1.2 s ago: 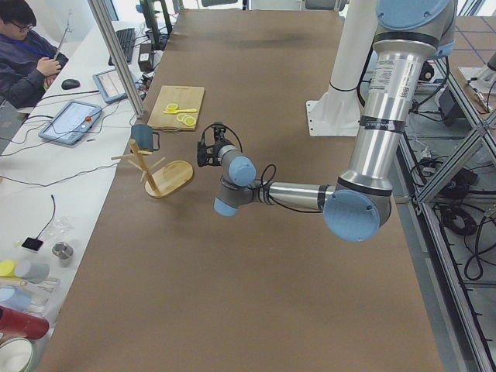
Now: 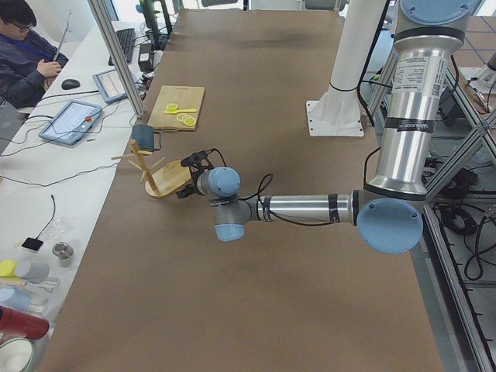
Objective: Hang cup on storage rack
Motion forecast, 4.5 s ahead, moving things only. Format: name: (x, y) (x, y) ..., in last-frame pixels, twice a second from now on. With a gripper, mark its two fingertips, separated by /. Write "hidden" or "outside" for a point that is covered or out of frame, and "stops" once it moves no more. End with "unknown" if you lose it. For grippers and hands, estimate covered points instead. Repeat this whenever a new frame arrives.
robot's left gripper: (182, 191)/(203, 181) (169, 225)/(191, 214) (184, 245)/(200, 224) (214, 276)/(223, 248) (221, 281)/(228, 253) (224, 279)/(231, 251) stops
robot's right gripper: (246, 11)/(246, 4) (246, 11)/(246, 4) (246, 11)/(247, 5) (248, 12)/(248, 5) (251, 13)/(252, 6) (252, 13)/(253, 7) (258, 15)/(259, 9) stops

